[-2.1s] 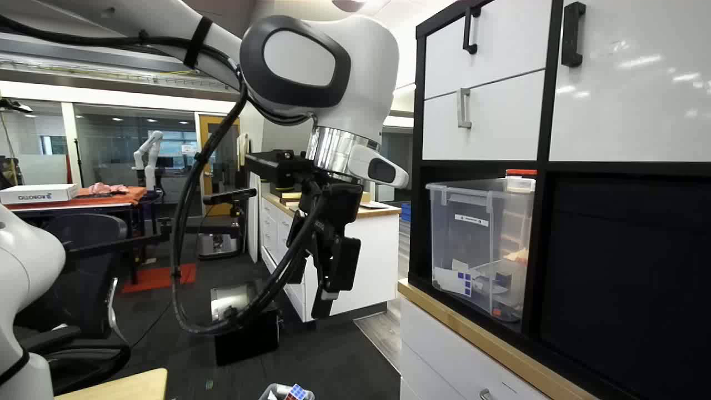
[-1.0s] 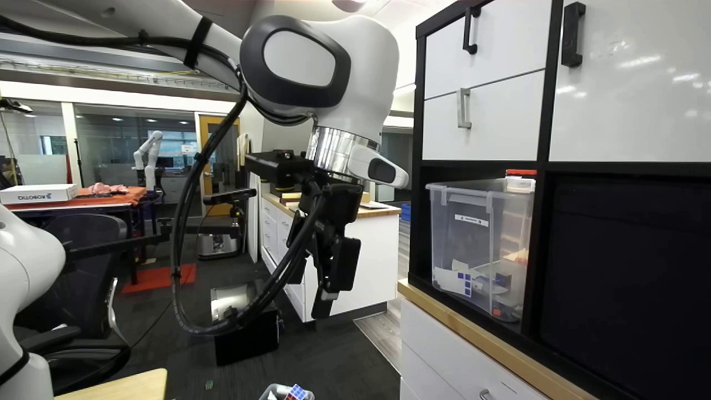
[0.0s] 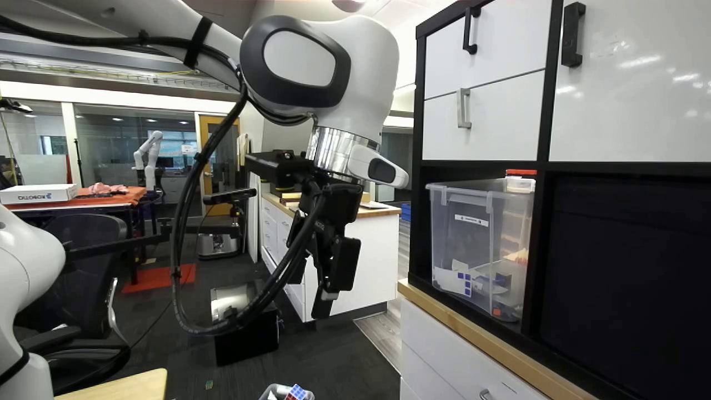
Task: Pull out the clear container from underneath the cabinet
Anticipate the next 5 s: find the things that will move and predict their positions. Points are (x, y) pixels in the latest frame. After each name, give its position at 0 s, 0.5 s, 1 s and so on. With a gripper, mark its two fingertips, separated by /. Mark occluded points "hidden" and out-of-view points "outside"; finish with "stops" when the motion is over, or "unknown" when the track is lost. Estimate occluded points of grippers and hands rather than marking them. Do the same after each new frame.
gripper: (319, 317)/(295, 286) (324, 309)/(296, 282) (348, 278)/(310, 262) (372, 235)/(329, 232) (374, 219)/(332, 219) (374, 219)/(331, 219) (369, 209)/(328, 213) (375, 198)/(337, 208) (393, 197)/(358, 210) (412, 181)/(380, 198) (427, 172)/(398, 191)

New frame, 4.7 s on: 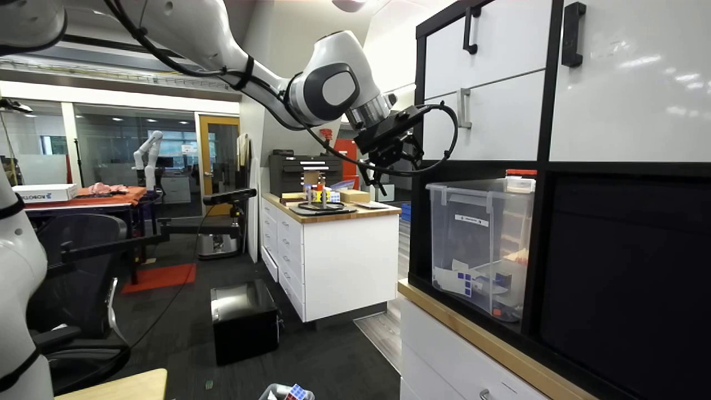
clear plastic container: (481, 249) (481, 249) (481, 249) (481, 249) (481, 249) (481, 249) (482, 249) (482, 248) (478, 249) (472, 251) (463, 254)
gripper: (418, 176)/(387, 194) (431, 171)/(402, 191) (436, 168)/(411, 191) (434, 176)/(410, 198) (432, 180)/(411, 203) (435, 184)/(416, 206) (438, 189)/(429, 200) (437, 191)/(430, 199) (431, 191)/(425, 199) (419, 193)/(413, 199) (401, 195)/(395, 200)

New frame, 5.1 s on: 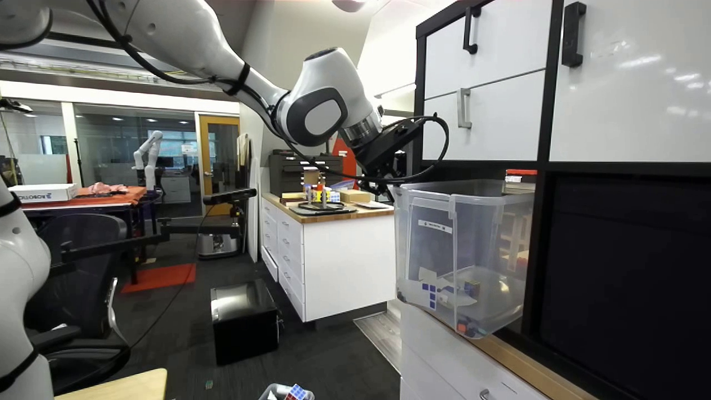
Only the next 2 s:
gripper: (399, 195)/(393, 200) (398, 176)/(382, 189) (402, 159)/(371, 181) (407, 152)/(368, 167) (413, 162)/(371, 172)

